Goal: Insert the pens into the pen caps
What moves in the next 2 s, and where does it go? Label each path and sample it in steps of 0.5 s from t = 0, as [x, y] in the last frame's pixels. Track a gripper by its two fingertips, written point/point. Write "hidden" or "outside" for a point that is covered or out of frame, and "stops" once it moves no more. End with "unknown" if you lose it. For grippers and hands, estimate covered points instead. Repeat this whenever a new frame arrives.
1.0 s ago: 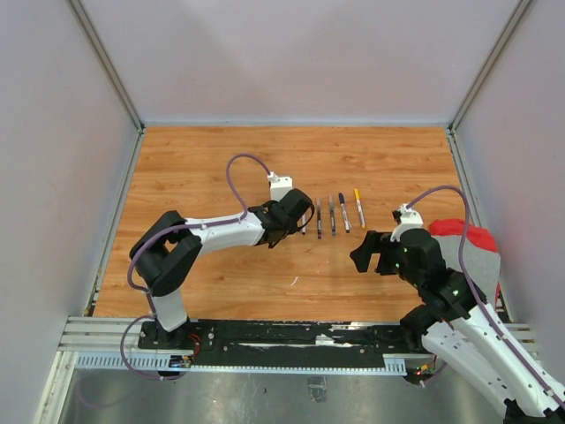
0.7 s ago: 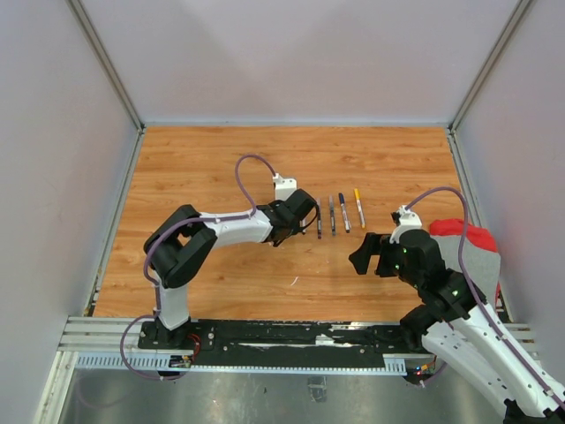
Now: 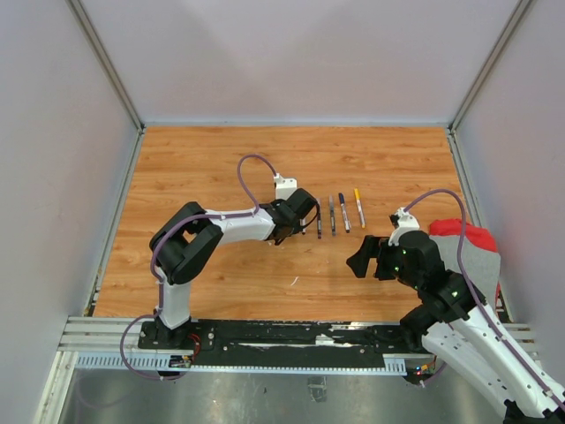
robot's left gripper: [287, 224]/[291, 223] [285, 223]/[294, 222] [265, 197]/[289, 196] [209, 200]/[240, 199] [174, 214]/[204, 210]
robot's right gripper: [349, 259]/[377, 259] [349, 259]/[376, 259] [355, 253]/[385, 254] [375, 243]/[407, 240] [385, 241]/[418, 241]

